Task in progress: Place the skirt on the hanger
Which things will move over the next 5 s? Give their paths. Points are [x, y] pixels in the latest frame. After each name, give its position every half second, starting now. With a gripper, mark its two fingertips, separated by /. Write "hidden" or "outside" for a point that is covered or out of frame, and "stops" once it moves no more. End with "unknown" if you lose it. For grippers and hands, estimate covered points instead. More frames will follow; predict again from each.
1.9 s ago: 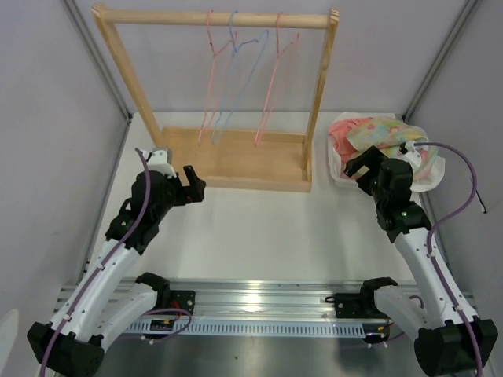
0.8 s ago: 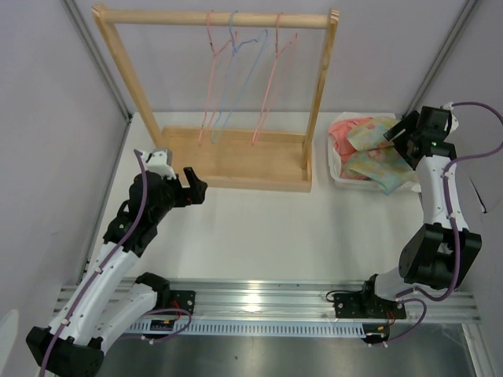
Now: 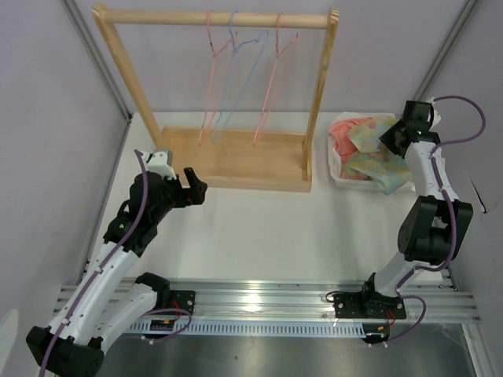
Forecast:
pastel floral skirt: [380, 153] [378, 150] [381, 161] [346, 200] [300, 200] [248, 192] [255, 223] [259, 237] [259, 237] [260, 236] [264, 234]
robot's left gripper: [179, 186]/[205, 184] [179, 186]/[205, 184] [180, 186]/[206, 185] [182, 185]/[207, 185] [186, 185]/[209, 186] [181, 181]/[205, 180] [186, 185]/[210, 182] [195, 197]/[217, 192] [196, 200]/[216, 194] [199, 199]/[218, 193] [206, 198]/[221, 192]
robot's right gripper: [385, 140]/[388, 144] [386, 123]/[386, 123] [395, 102]/[395, 102] [359, 134]/[359, 134] [280, 177]/[280, 177] [252, 164]/[252, 164] [302, 243]/[324, 249] [304, 197]/[321, 205] [288, 189]/[304, 195] [296, 193]/[299, 194] [302, 182]/[302, 182]

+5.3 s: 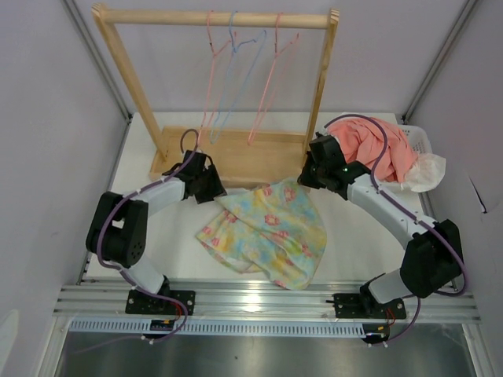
pastel floral skirt: [268, 232] [273, 212] [269, 162] [265, 209] [271, 223] [275, 225] [276, 225] [277, 225] [278, 223] [280, 221] [284, 225]
robot's left gripper: [214, 199]/[226, 193] [221, 184]/[221, 184] [199, 137]/[199, 137] [197, 228]/[209, 223] [208, 224]/[220, 223] [216, 232]/[227, 235] [222, 237]/[232, 242] [228, 240]/[237, 244] [230, 243]/[238, 247] [237, 239]/[251, 245] [246, 251]/[258, 257]
robot's right gripper: [301, 180]/[301, 180] [305, 158]/[305, 158] [315, 112]/[315, 112] [319, 222]/[319, 222] [312, 226]/[324, 228] [309, 233]/[327, 236] [311, 234]/[330, 237] [320, 243]/[331, 246] [328, 224]/[328, 224] [327, 204]/[327, 204] [327, 206]/[327, 206]

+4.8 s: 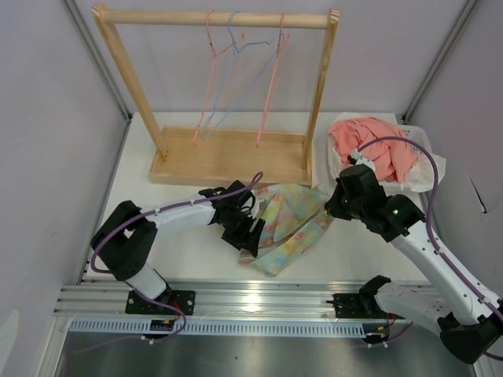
pastel floral skirt: [284, 225] [286, 227] [283, 222] [276, 190] [270, 178] [275, 197] [279, 200] [279, 201] [277, 206] [275, 210] [272, 213]
robot's left gripper: [241, 249]/[256, 255] [253, 249]/[262, 256] [251, 236]/[252, 236] [229, 164]/[229, 165] [203, 163]/[203, 163] [208, 203]/[227, 207] [232, 210]/[253, 220] [240, 197]/[258, 205] [252, 191]/[252, 191] [252, 197]/[252, 197] [255, 197]/[255, 197]
robot's right gripper: [328, 205]/[328, 205] [325, 207]/[325, 207] [324, 206]/[324, 206] [333, 183]/[333, 183] [321, 134]/[321, 134] [292, 152]/[292, 152] [287, 160]/[287, 160] [285, 161]/[285, 161] [286, 176]/[294, 175] [300, 177]/[322, 180] [291, 234]/[309, 234]

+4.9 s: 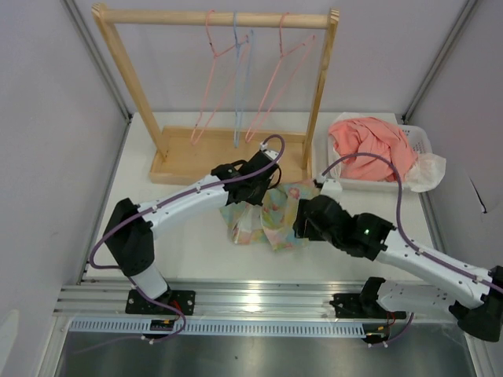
pastel floral skirt: [272, 214] [274, 210] [273, 207] [273, 207] [273, 206] [271, 204] [265, 189] [271, 180] [268, 154] [257, 163] [256, 190]
robot's left gripper: [255, 197]/[255, 197] [259, 189]/[259, 189] [268, 181]/[268, 181] [266, 182]/[266, 182] [264, 183]/[264, 183] [260, 180]/[260, 180] [230, 158]/[230, 158] [199, 131]/[199, 131] [202, 106]/[202, 106] [195, 135]/[195, 135] [198, 221]/[200, 220]
robot's right gripper: [294, 225]/[312, 226] [286, 262]/[302, 259] [284, 251]/[299, 250] [283, 246]/[297, 246] [289, 240]/[299, 241] [304, 231]/[304, 231] [321, 192]/[321, 192] [352, 149]/[352, 149] [343, 109]/[343, 109] [325, 137]/[325, 137] [314, 228]/[314, 228]

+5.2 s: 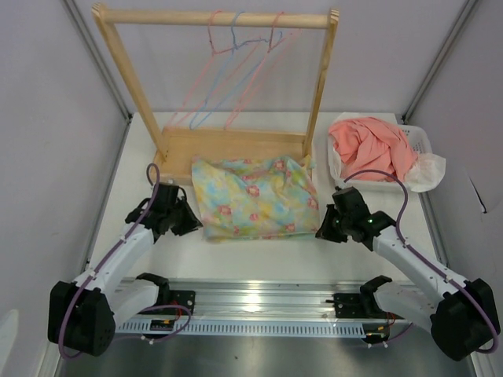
pink wire hanger: [215, 78] [214, 79] [219, 82] [224, 84] [225, 83] [219, 82] [207, 80] stops
robot's left gripper: [197, 227]/[201, 225] [193, 219]/[205, 212] [177, 172]/[194, 169] [162, 116]/[182, 116] [207, 48]/[228, 44] [211, 39]/[225, 36] [203, 39]/[215, 37] [202, 42]/[211, 41] [203, 41]/[211, 41] [207, 44]/[215, 45] [212, 49]/[218, 50]
robot's right gripper: [317, 235]/[318, 235] [312, 232]/[330, 237] [307, 206]/[325, 211] [308, 193]/[325, 198] [306, 187]/[323, 192] [308, 186]/[326, 190] [309, 188]/[326, 192] [310, 187]/[327, 192] [313, 187]/[330, 192] stops

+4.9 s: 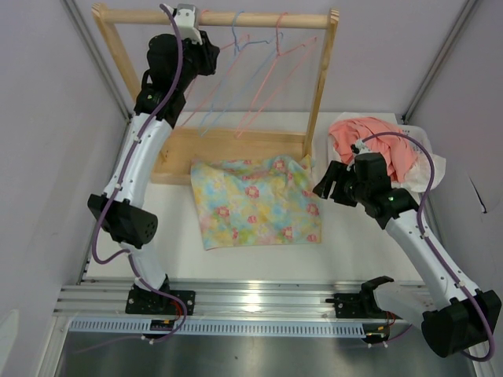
pink wire hanger: [207, 76] [211, 76] [202, 68] [191, 98] [191, 161] [211, 204] [254, 228] [266, 238] [269, 242] [272, 238] [274, 240]
robot's left gripper: [212, 48]/[218, 49] [216, 49]/[216, 49] [207, 43]/[207, 43] [198, 73]/[198, 73] [199, 139]/[199, 139] [229, 186]/[229, 186] [273, 219]/[273, 219] [284, 229]/[284, 229] [288, 231]/[288, 231] [292, 226]/[292, 226] [291, 228]/[291, 228]
robot's right gripper: [315, 189]/[332, 194] [315, 190]/[332, 195] [314, 190]/[331, 195] [313, 191]/[330, 195] [314, 188]/[331, 192] [314, 187]/[330, 190] [317, 196]/[333, 199] [315, 229]/[327, 232] [312, 238]/[323, 241] stops

